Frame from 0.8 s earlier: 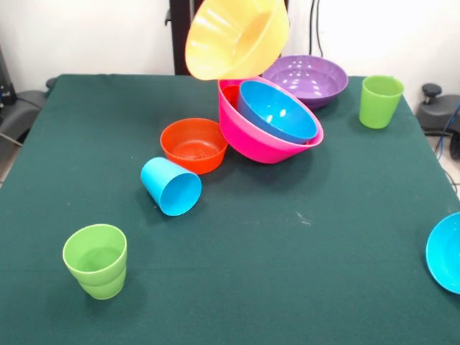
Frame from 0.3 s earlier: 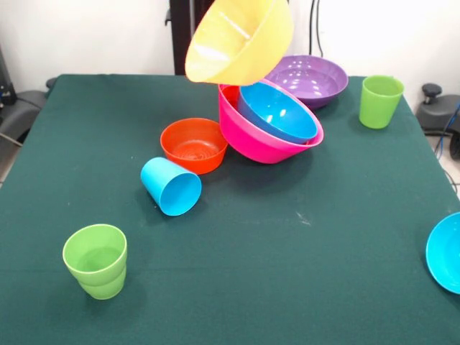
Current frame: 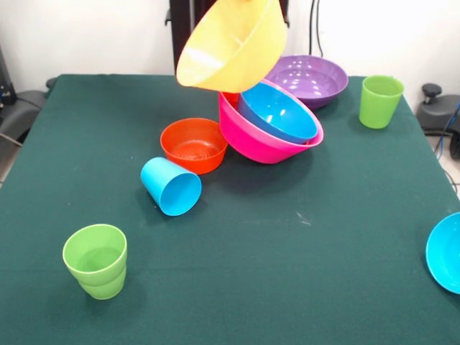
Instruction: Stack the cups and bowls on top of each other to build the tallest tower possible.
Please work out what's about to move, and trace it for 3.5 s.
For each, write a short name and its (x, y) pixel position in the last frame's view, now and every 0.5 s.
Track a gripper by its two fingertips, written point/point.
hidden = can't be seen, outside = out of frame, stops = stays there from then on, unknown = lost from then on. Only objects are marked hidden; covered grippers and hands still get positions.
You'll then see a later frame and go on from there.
large yellow bowl: (232, 42) (282, 43) (302, 39) (290, 39) (278, 45) (267, 55) (255, 65) (263, 73)
gripper: outside outside outside outside (292, 3)/(292, 3) (276, 19)/(276, 19) (253, 40)/(253, 40) (252, 52)/(252, 52)

